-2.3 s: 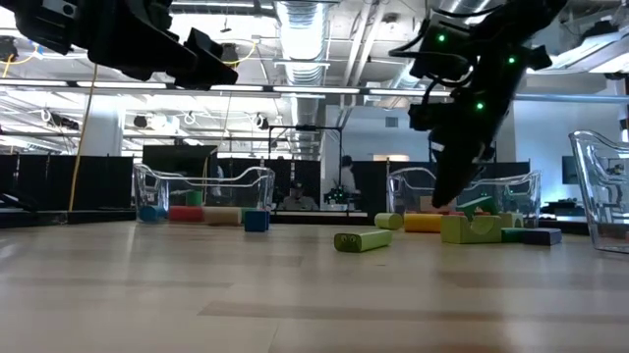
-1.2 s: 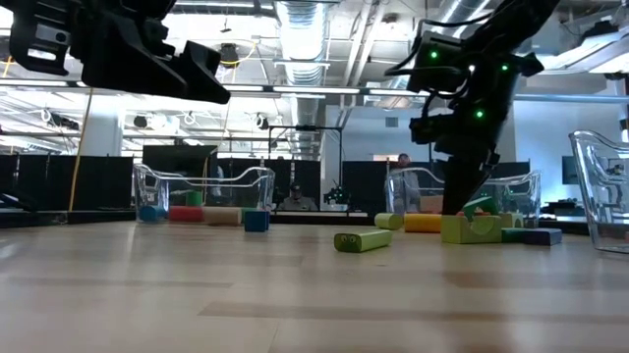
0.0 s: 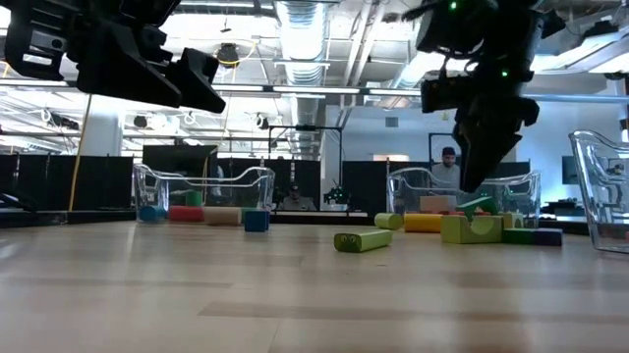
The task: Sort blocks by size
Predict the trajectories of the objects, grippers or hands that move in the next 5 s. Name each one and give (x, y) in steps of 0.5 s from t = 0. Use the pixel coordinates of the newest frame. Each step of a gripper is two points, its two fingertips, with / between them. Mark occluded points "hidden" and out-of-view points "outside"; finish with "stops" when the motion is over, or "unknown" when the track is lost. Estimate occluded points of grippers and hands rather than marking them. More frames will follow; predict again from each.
yellow cylinder block: (425, 223) (425, 223) (425, 223) (425, 223) (422, 223) (411, 223) (401, 223) (392, 224) stops
robot's left gripper: (216, 106)/(181, 103) (217, 106)/(181, 103) (233, 115)/(214, 120) (228, 123)/(207, 129) (228, 124)/(207, 129) (227, 125)/(206, 131) (228, 124)/(207, 130) (228, 124)/(207, 129) (227, 125)/(206, 131) stops
robot's right gripper: (468, 193)/(462, 191) (441, 170)/(426, 171) (427, 173)/(421, 172) (430, 190)/(433, 184) (421, 212)/(429, 206) (419, 237)/(427, 229) (400, 184)/(406, 185) (381, 205)/(383, 199) (383, 214)/(383, 209) (399, 252)/(399, 246) (398, 249)/(398, 245)

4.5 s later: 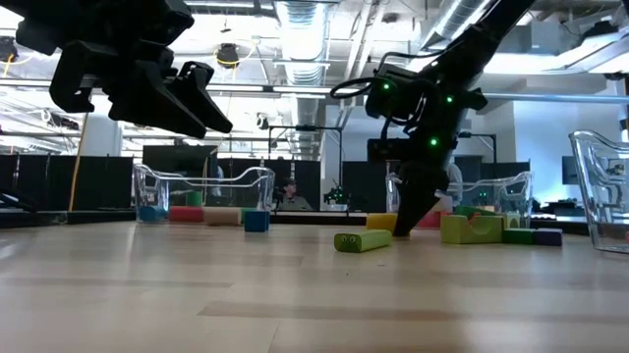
yellow cylinder block: (388, 225) (388, 225) (372, 186) (345, 92) (297, 36) (239, 39) (218, 44) (214, 45) (216, 45) (212, 32) (208, 21)
robot's left gripper: (226, 127)/(205, 133) (225, 128)/(204, 134) (236, 111)/(214, 119) (240, 33)/(209, 45) outside/(190, 19) (219, 1)/(162, 24) (231, 16)/(174, 43) (240, 24)/(199, 47) (226, 21)/(198, 37) (214, 20)/(189, 32) outside
robot's right gripper: (398, 251)/(399, 245) (398, 249)/(398, 245) (384, 206)/(383, 207) (351, 76)/(343, 96) (310, 60)/(305, 82) (244, 50)/(242, 74) (205, 43)/(206, 66) (210, 52)/(211, 75) (211, 53)/(212, 76) (216, 59)/(217, 85) (278, 133)/(278, 154)

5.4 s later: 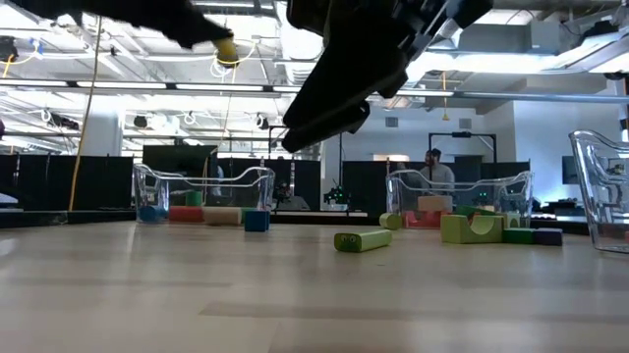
yellow cylinder block: (223, 46) (226, 145) (227, 186) (239, 204) (246, 206) (246, 206) (246, 206) (246, 206) hidden hidden hidden
robot's left gripper: (227, 30)/(231, 34) (233, 136)/(237, 137) (225, 167)/(231, 168) (228, 158)/(238, 159) (251, 95)/(247, 88) (246, 112)/(227, 111) (245, 139)/(222, 141) (267, 167)/(249, 176) (271, 207)/(255, 213) (259, 215)/(251, 219) (253, 218)/(251, 219)
robot's right gripper: (287, 126)/(284, 149) (288, 125)/(285, 148) (282, 120)/(280, 143) (282, 120)/(280, 143) (285, 128)/(283, 148) (309, 123)/(312, 133) (366, 81)/(367, 92) (388, 89)/(387, 98) (383, 88)/(383, 97) stops

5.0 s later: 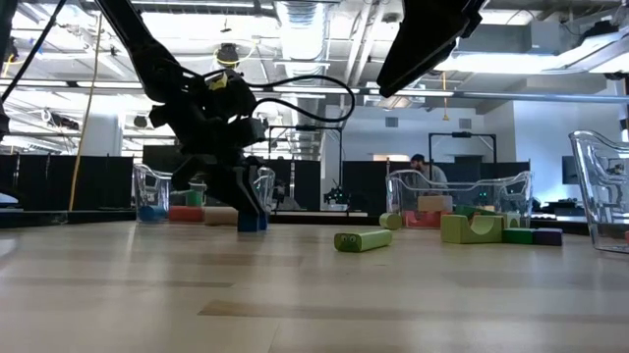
blue block: (253, 221) (252, 216) (255, 76) hidden hidden hidden hidden hidden hidden hidden hidden
robot's left gripper: (253, 218)/(251, 219) (254, 207)/(251, 208) (242, 54)/(238, 53) outside outside outside outside outside outside outside outside
robot's right gripper: (380, 86)/(381, 95) (379, 84)/(380, 94) (387, 91)/(389, 88) (331, 33)/(336, 29) (248, 16)/(258, 18) outside/(220, 7) outside outside outside outside outside

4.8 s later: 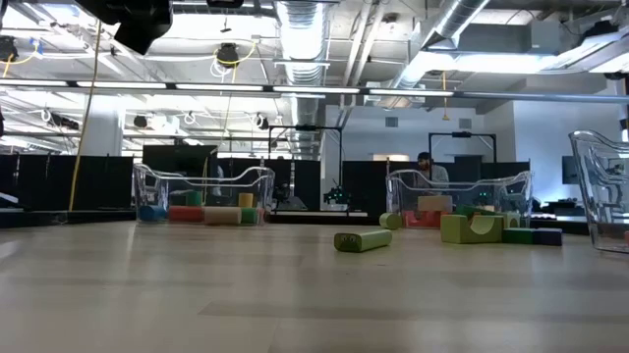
blue block: hidden (239, 52) (384, 110) (444, 140) (454, 161) (464, 182) (469, 201) (469, 212) stops
robot's left gripper: outside outside (180, 107)/(131, 97) (174, 80)/(117, 62) (152, 39)/(79, 15) (153, 46)/(82, 24) (153, 46)/(82, 24) (153, 46)/(81, 24) (152, 47)/(81, 25) (156, 54)/(88, 34) (164, 61)/(102, 45)
robot's right gripper: outside (252, 52)/(258, 47) (390, 109)/(397, 101) (443, 139)/(453, 135) (454, 168)/(465, 164) (459, 189)/(470, 185) (458, 192)/(470, 188) (456, 192)/(471, 188) (450, 179)/(465, 176) (425, 78)/(431, 89) (425, 67)/(417, 82)

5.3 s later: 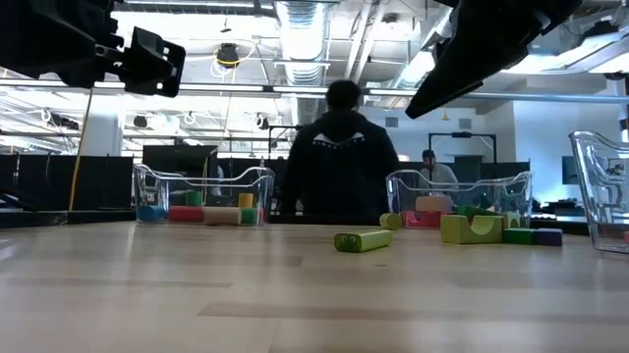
long lime green block with eyes: (363, 240) (363, 240) (363, 240) (363, 240) (365, 240) (368, 241) (370, 242) (363, 243) (351, 245) stops
robot's left gripper: (162, 70)/(99, 55) (162, 70)/(99, 55) (162, 70)/(100, 55) (162, 71)/(100, 55) (163, 71)/(101, 56) (164, 71)/(102, 56) (164, 71)/(102, 56) (166, 71)/(106, 57) (170, 74)/(112, 61) stops
robot's right gripper: (413, 106)/(406, 114) (403, 95)/(393, 103) (360, 173)/(345, 175) (366, 195)/(349, 197) (381, 241)/(362, 238) (387, 242)/(368, 241) (392, 247)/(376, 241) (375, 229)/(367, 225) (368, 203)/(358, 200) (380, 266)/(358, 248) (373, 261)/(364, 254)

